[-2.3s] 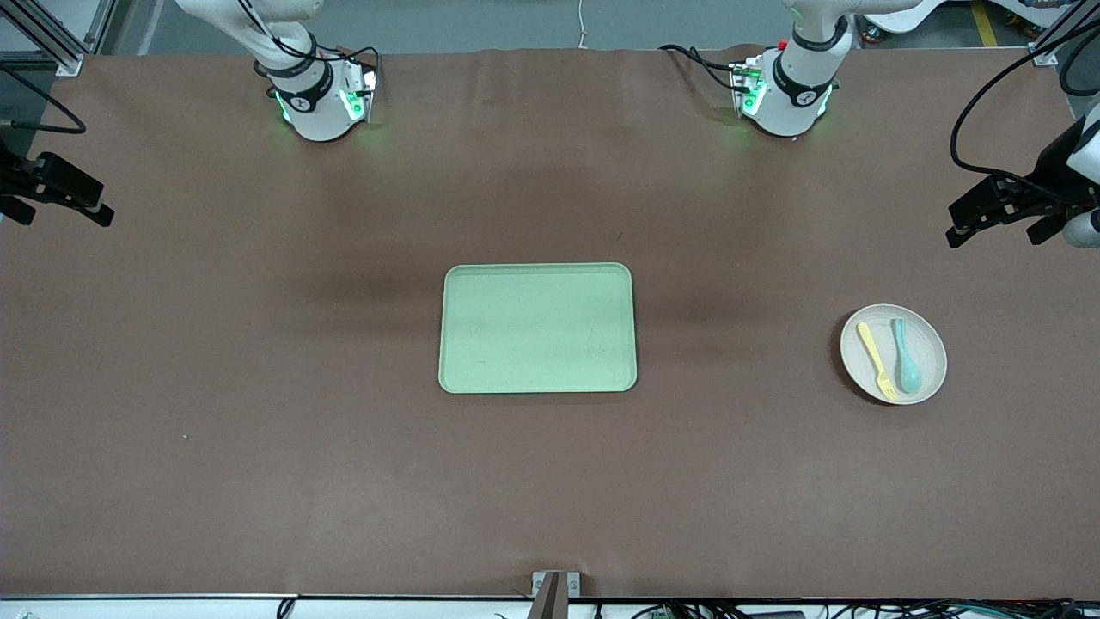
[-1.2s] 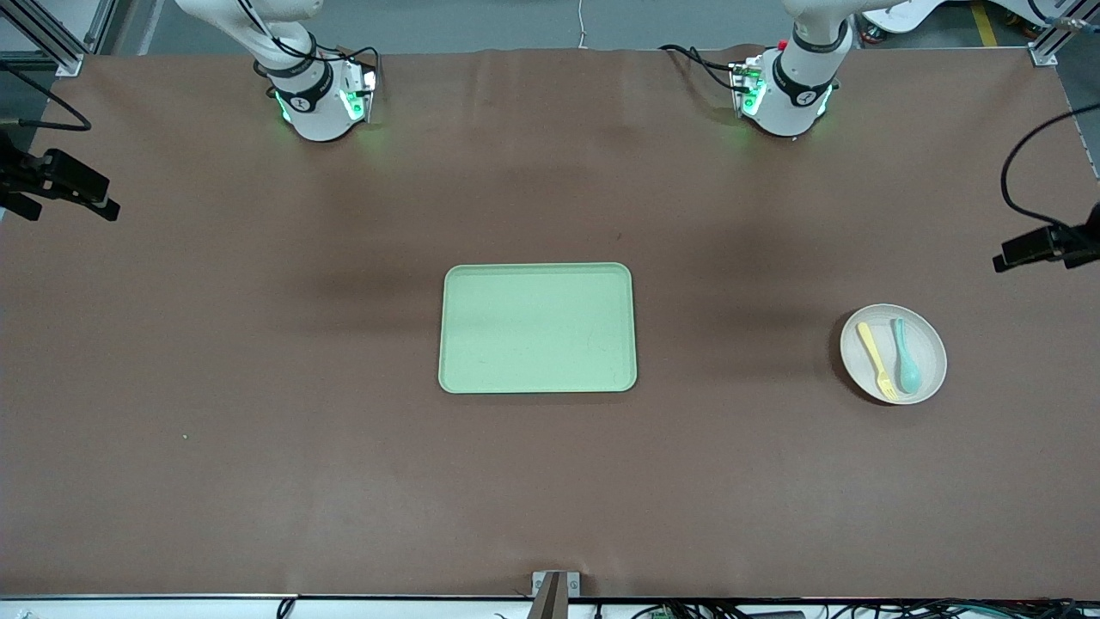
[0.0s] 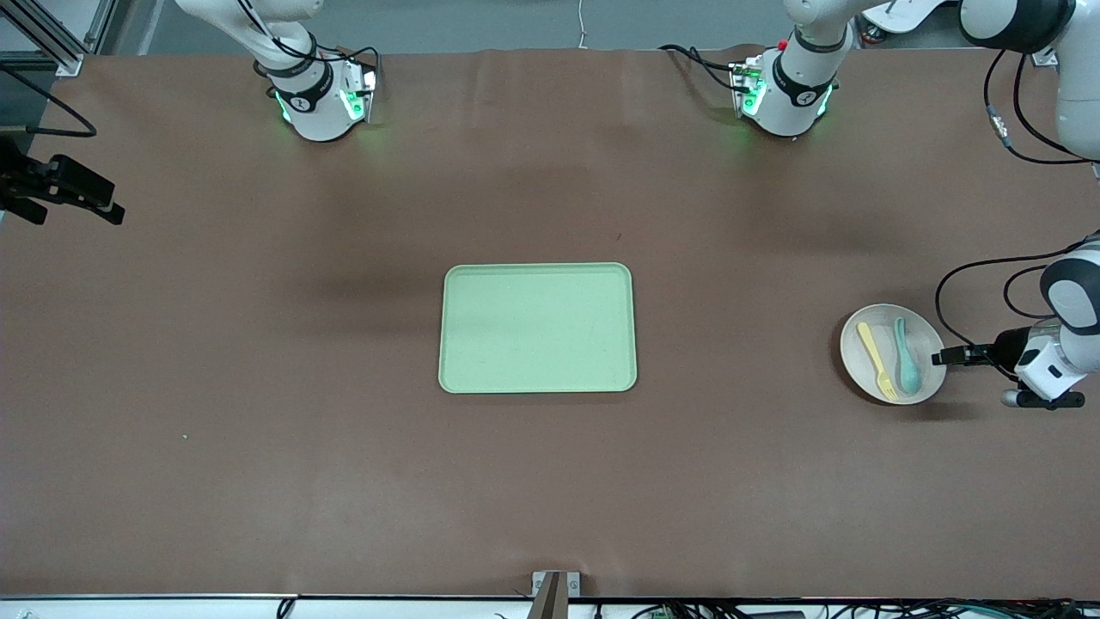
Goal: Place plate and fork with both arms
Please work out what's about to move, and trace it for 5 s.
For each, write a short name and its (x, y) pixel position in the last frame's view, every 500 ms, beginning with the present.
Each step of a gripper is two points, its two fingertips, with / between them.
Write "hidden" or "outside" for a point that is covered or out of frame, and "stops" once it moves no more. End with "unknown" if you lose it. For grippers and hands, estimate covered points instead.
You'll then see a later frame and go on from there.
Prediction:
round beige plate: (894, 354) (894, 354) (892, 356) (894, 367) (877, 368) (812, 364) (703, 353) (612, 341) (578, 336) (571, 332) (569, 330)
yellow fork: (877, 361) (877, 361) (877, 363) (882, 376) (865, 377) (803, 373) (699, 361) (611, 348) (578, 342) (569, 339) (566, 337)
teal spoon: (904, 356) (904, 356) (904, 356) (906, 366) (891, 370) (827, 367) (720, 357) (631, 343) (596, 337) (588, 334) (586, 332)
robot's left gripper: (935, 362)/(963, 363) (938, 364)/(950, 364) (938, 365)/(942, 365) (940, 367)/(941, 367) (940, 379)/(942, 379) (876, 377)/(878, 378) (756, 363)/(758, 364) (657, 347)/(658, 347) (620, 342)/(622, 343) (618, 340)/(619, 341) (612, 337)/(615, 338)
robot's right gripper: (47, 218)/(119, 218) (69, 223)/(140, 221) (74, 227)/(145, 225) (68, 227)/(139, 225) (64, 227)/(136, 225) (63, 227)/(135, 225) (66, 230)/(137, 228) (116, 248)/(186, 241) (195, 278)/(259, 270) (274, 285)/(335, 280) (370, 283)/(427, 279)

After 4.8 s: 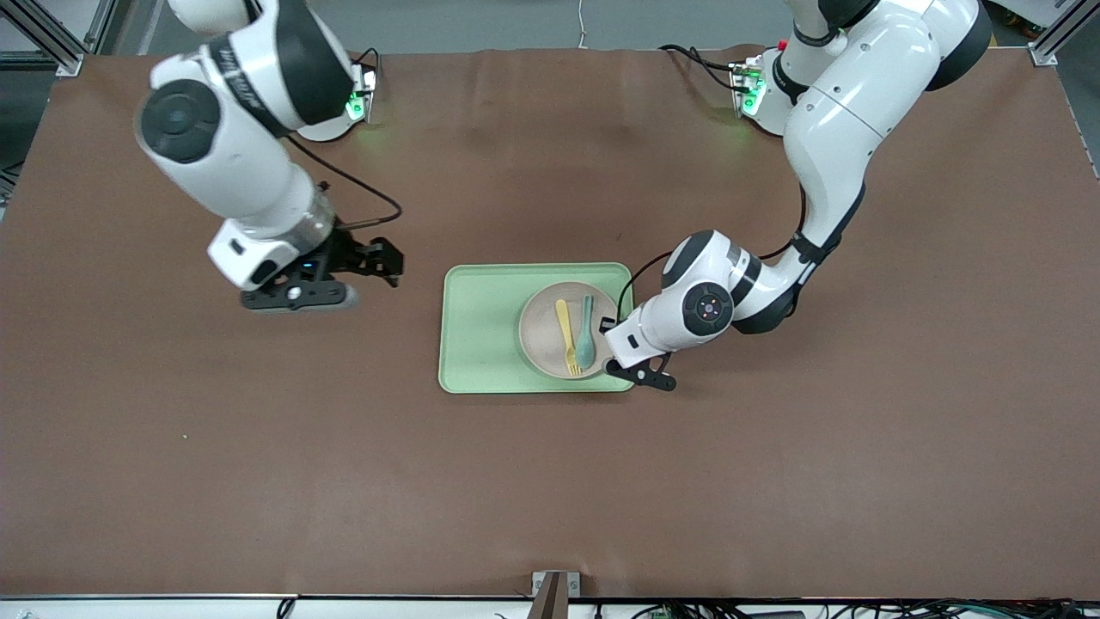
yellow fork: (566, 337) (566, 337) (566, 337) (566, 337) (566, 337) (566, 337) (566, 337) (566, 337) (548, 334) (530, 331) (514, 333)
robot's left gripper: (615, 338)/(616, 339) (608, 337)/(622, 341) (626, 357)/(660, 361) (716, 387)/(765, 383) (819, 374)/(871, 362) (884, 289)/(945, 278) (915, 242)/(982, 236) (936, 227)/(1009, 228) (941, 208)/(1015, 210) stops
robot's right gripper: (334, 285)/(393, 281) (420, 283)/(475, 277) (474, 293)/(526, 281) (520, 309)/(564, 295) (537, 317)/(572, 307) (543, 320)/(572, 311) (545, 322)/(570, 315) (554, 317)/(567, 314) (554, 317)/(565, 315) (532, 301)/(544, 302) (466, 323)/(478, 326)

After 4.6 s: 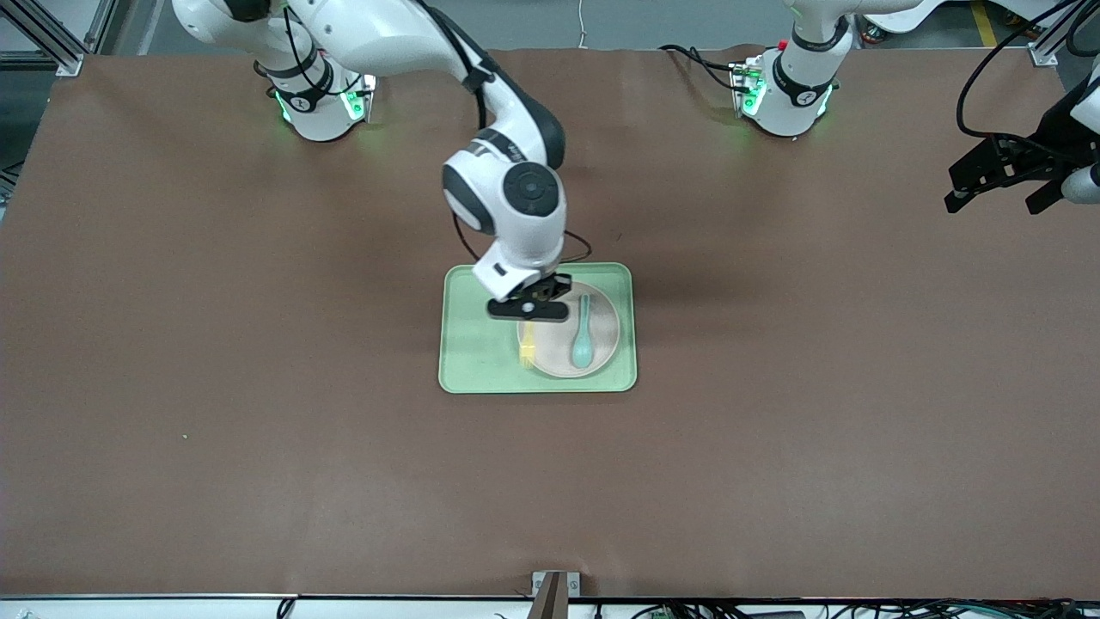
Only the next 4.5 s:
yellow fork: (528, 330) (511, 334) (495, 337) (481, 339) stops
robot's left gripper: (950, 208)/(1024, 209) (948, 209)/(1023, 210) (945, 208)/(1019, 210) (944, 208)/(1018, 209) (944, 207)/(1017, 209) (940, 208)/(1014, 210) (933, 224)/(1007, 227) (938, 225)/(1012, 227) stops
robot's right gripper: (524, 301)/(536, 302) (464, 324)/(476, 327) (477, 318)/(488, 320) (480, 315)/(491, 317) (467, 310)/(500, 315) (406, 303)/(453, 315) (251, 269)/(308, 279) (98, 249)/(164, 258) (70, 238)/(136, 248) (44, 236)/(111, 243)

